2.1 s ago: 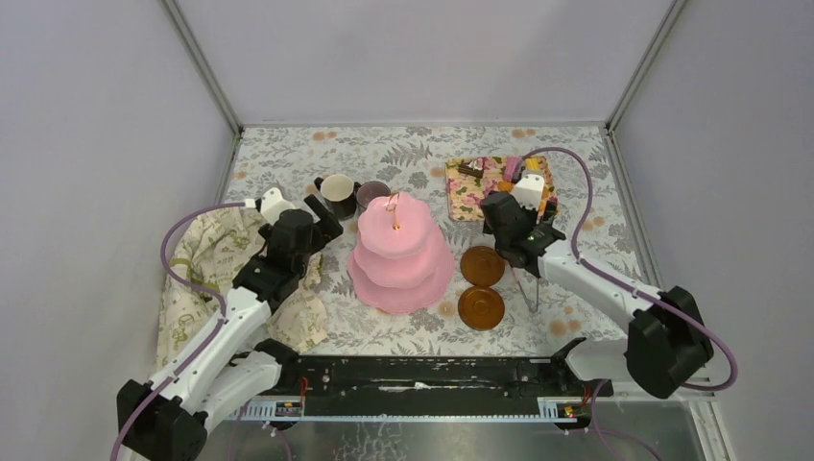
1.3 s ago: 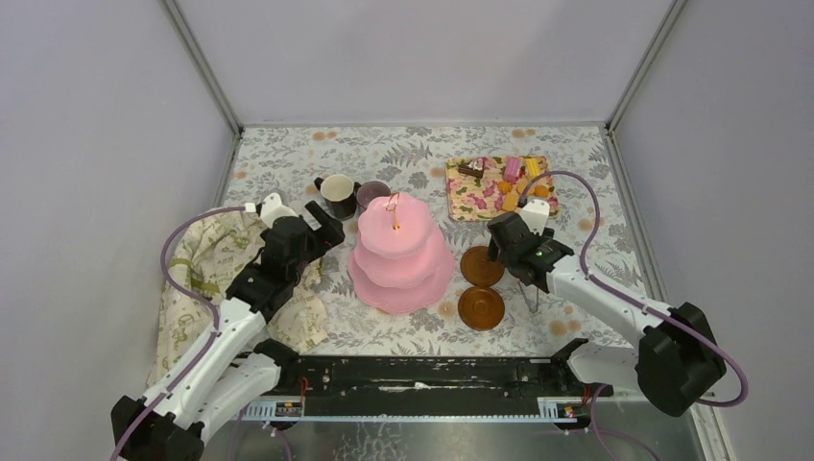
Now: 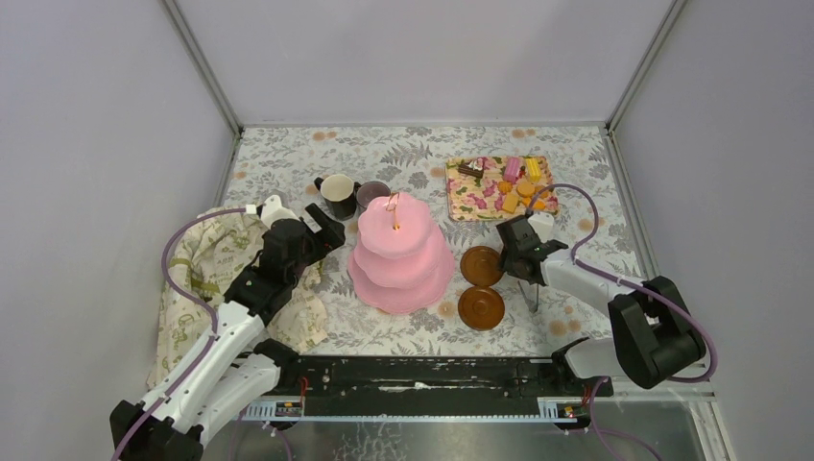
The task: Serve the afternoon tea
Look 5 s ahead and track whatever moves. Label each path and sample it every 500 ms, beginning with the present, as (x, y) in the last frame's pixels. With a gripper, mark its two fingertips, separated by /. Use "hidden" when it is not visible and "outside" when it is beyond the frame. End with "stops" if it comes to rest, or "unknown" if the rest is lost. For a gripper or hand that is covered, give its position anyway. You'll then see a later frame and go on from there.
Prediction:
pink-tipped tongs: (527, 280) (527, 280) (524, 280) (516, 276) (499, 271) (489, 267) (485, 265) stops
robot's right gripper: (508, 265)/(527, 271) (515, 270)/(521, 272) (518, 271)/(518, 271) (518, 262)/(519, 262) (485, 265)/(485, 265) (478, 267)/(478, 267) (473, 254)/(473, 254) (468, 256)/(472, 254) (460, 258)/(481, 248) (465, 222)/(500, 217) (476, 253)/(510, 249)

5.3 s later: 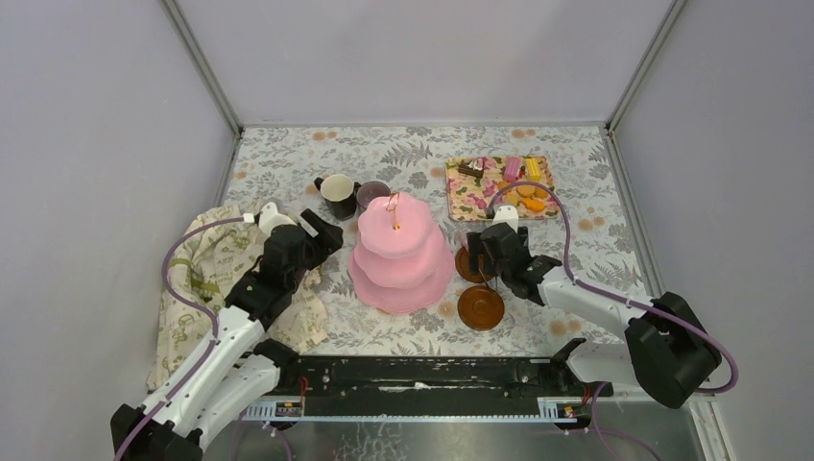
pink-tipped tongs: (480, 262) (480, 262) (480, 262) (480, 261) (480, 262) (482, 261) (486, 249) (489, 207) (488, 186) (484, 181) (481, 180)
robot's right gripper: (474, 259)/(507, 255) (472, 266)/(502, 261) (473, 268)/(500, 264) (474, 266)/(495, 263) (477, 266)/(494, 264) (479, 265)/(496, 263) (480, 256)/(496, 254) (483, 210)/(499, 209) (481, 195)/(497, 193) (479, 190)/(495, 188) (476, 187)/(492, 185)

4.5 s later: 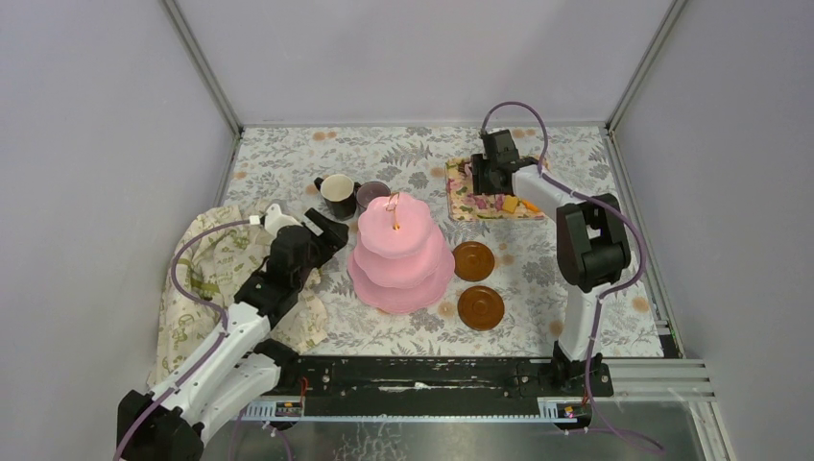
pink-tipped tongs: (483, 181) (481, 180) (480, 180) (483, 180) (485, 176) (471, 208) (484, 255) (475, 294) (439, 307) (413, 308) (400, 306)
chocolate cake slice: (471, 169) (471, 168) (472, 168) (474, 166) (478, 162) (460, 191) (474, 236) (463, 274) (427, 291) (401, 294) (389, 292)
robot's right gripper: (479, 190)/(495, 188) (475, 186)/(492, 185) (476, 184)/(486, 182) (477, 188)/(487, 187) (480, 182)/(490, 182) (468, 214)/(480, 212) (482, 263)/(493, 261) (474, 301)/(485, 298) (441, 318)/(451, 312) (413, 314)/(424, 307) (398, 311)/(409, 305)

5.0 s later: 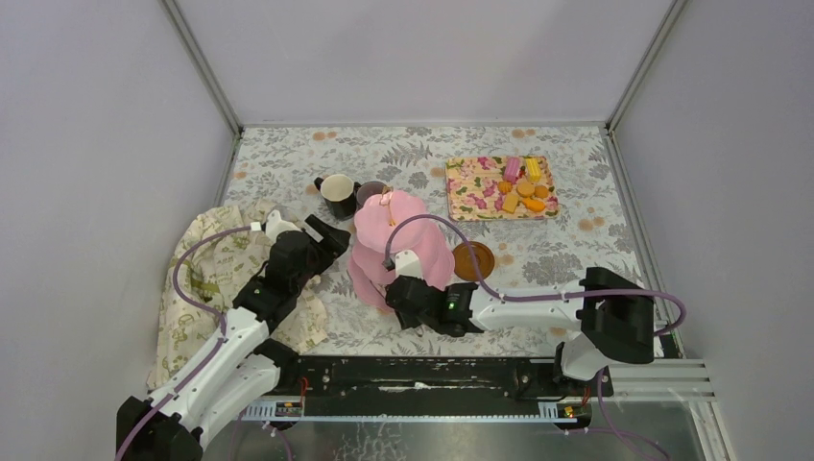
pink-tipped tongs: (399, 306) (391, 304) (387, 302) (389, 303) (396, 306) (407, 310) (433, 313) (462, 306) (467, 275) (472, 242) (496, 208)
robot's right gripper: (398, 311)/(408, 305) (393, 310)/(403, 305) (387, 310)/(403, 303) (388, 309)/(404, 302) (394, 317)/(410, 309) (398, 324)/(415, 316) (419, 324)/(435, 317) (453, 312)/(471, 309) (475, 298)/(495, 297) (468, 249)/(486, 249) (505, 203)/(522, 206)

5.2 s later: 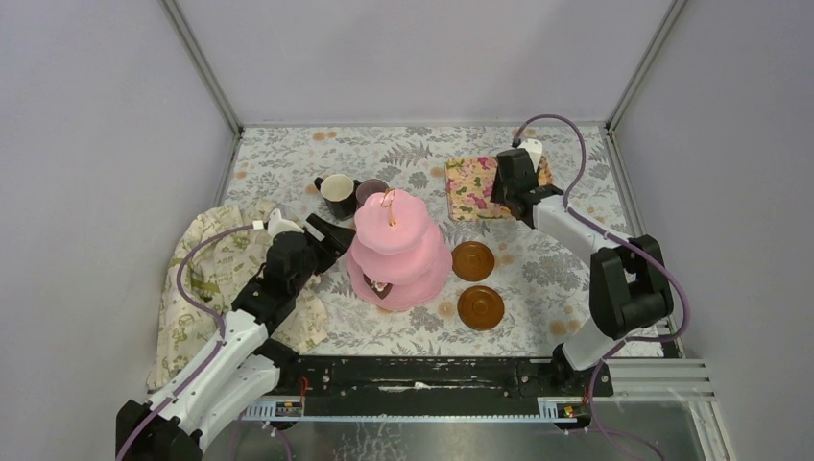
pink-tipped tongs: (507, 192) (504, 187) (501, 181) (499, 176) (499, 177) (498, 177) (498, 177) (497, 178) (488, 209) (497, 240) (511, 252)
robot's right gripper: (501, 192)/(518, 195) (501, 202)/(518, 204) (492, 171)/(509, 174) (480, 176)/(494, 179) (482, 182)/(493, 183) (487, 187)/(489, 187) (488, 188)/(489, 188) (492, 179)/(493, 179) (494, 205)/(495, 205) (513, 254)/(514, 254) (518, 263)/(519, 264)

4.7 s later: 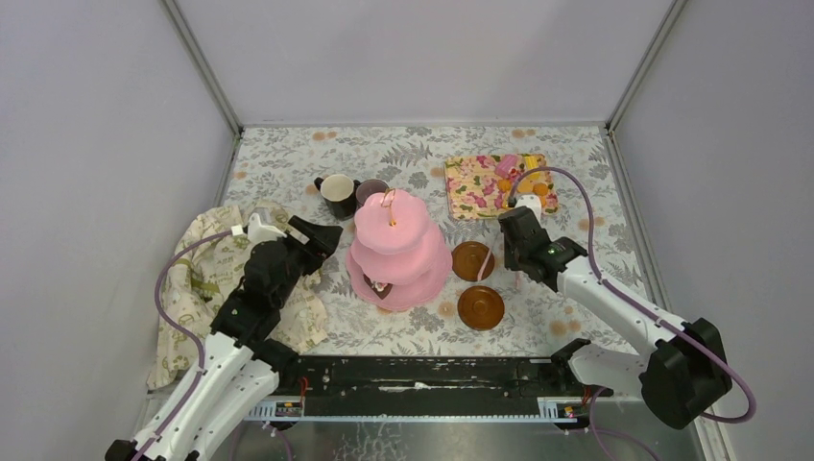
pink-tipped tongs: (505, 253) (516, 251) (514, 251) (505, 243) (488, 240) stops
robot's right gripper: (514, 256)/(515, 256) (529, 269)/(530, 270) (530, 272)/(531, 273) (511, 255)/(511, 256) (489, 247)/(491, 255) (480, 222)/(493, 240) (491, 218)/(522, 224) (494, 226)/(522, 223) (491, 235)/(516, 230) (487, 233)/(510, 229) (490, 232)/(502, 230)

